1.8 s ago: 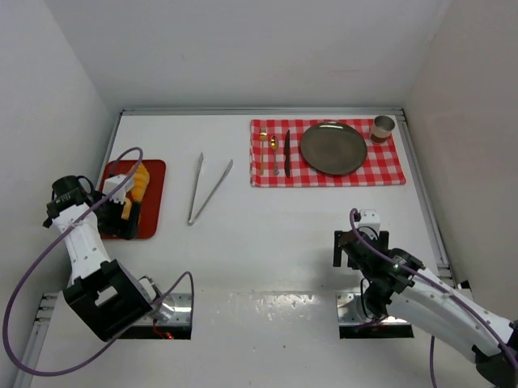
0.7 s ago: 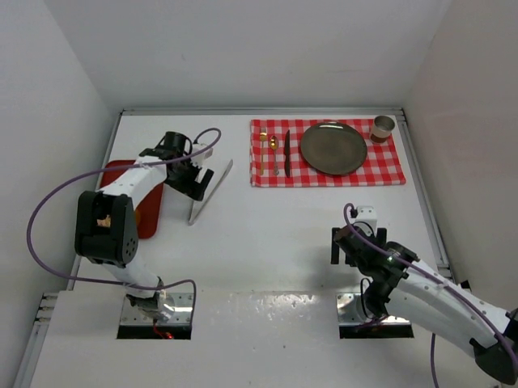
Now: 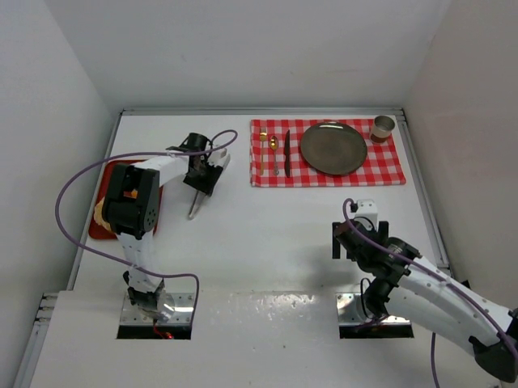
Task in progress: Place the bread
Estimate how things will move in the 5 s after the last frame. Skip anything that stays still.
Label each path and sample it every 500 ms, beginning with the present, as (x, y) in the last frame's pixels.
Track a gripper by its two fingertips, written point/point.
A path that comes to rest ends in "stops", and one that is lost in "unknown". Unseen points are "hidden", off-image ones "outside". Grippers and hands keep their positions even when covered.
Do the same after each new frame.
metal tongs: (207, 183) (185, 142) (124, 178) (85, 207) (90, 217) (91, 216) (94, 174) (193, 122) (283, 133) (301, 142) (289, 128)
round bread bun: (117, 214) (117, 214) (117, 214) (117, 214) (118, 214) (115, 212) (124, 159) (228, 110) (314, 126) (331, 133) (332, 134)
robot's left gripper: (198, 187)/(210, 193) (176, 145)/(189, 149) (101, 178)/(118, 178) (71, 211)/(88, 207) (76, 225)/(93, 223) (85, 233)/(95, 231) (65, 200)/(69, 200) (192, 107)/(196, 110) (292, 129)/(295, 132) (296, 142)/(302, 147) (294, 131)/(306, 139)
robot's right gripper: (339, 244)/(370, 244) (341, 244)/(372, 243) (338, 242)/(368, 241) (333, 247)/(362, 243) (330, 246)/(360, 242) (330, 246)/(360, 242) (329, 245)/(359, 241) (329, 249)/(357, 244) (333, 252)/(361, 246) stops

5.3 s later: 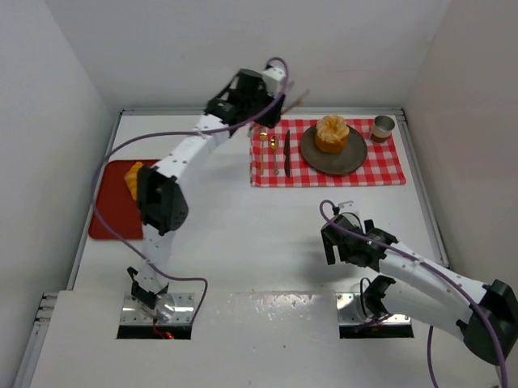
metal tongs: (275, 112) (144, 165) (129, 191) (127, 196) (129, 196) (128, 193) (132, 191) (207, 140) (312, 168) stops
croissant: (137, 180) (137, 180) (137, 180) (138, 180) (140, 179) (138, 177) (140, 169) (234, 118) (345, 164) (342, 152) (342, 157)
robot's left gripper: (265, 110)/(277, 116) (133, 171)/(150, 170) (117, 194)/(135, 191) (116, 202)/(133, 199) (120, 201)/(137, 197) (118, 200)/(136, 196) (124, 196)/(126, 196) (212, 136)/(216, 139) (305, 172)/(307, 175) (308, 163)/(311, 166) (306, 162)/(314, 174)
robot's right gripper: (335, 253)/(364, 248) (326, 251)/(354, 244) (321, 249)/(349, 241) (322, 250)/(350, 242) (320, 247)/(348, 239) (319, 246)/(347, 237) (320, 244)/(349, 236) (360, 227)/(392, 233) (359, 241)/(391, 245) stops

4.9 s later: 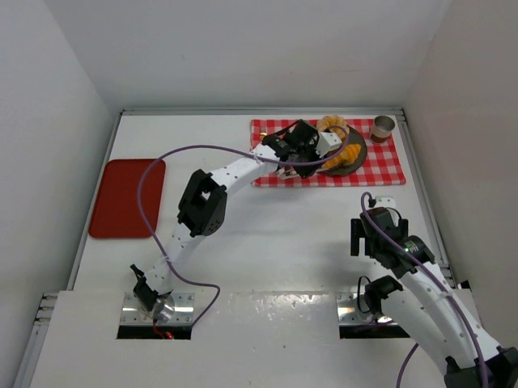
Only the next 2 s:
metal tongs: (312, 164) (306, 161) (269, 133) (204, 175) (208, 187)
robot's left gripper: (306, 164)/(312, 173) (308, 157)/(317, 171) (267, 125)/(279, 136) (194, 179)/(209, 179) (195, 187)/(214, 187)
robot's right gripper: (359, 245)/(391, 246) (360, 246)/(391, 246) (360, 245)/(391, 246) (359, 248)/(390, 254) (361, 250)/(391, 259)

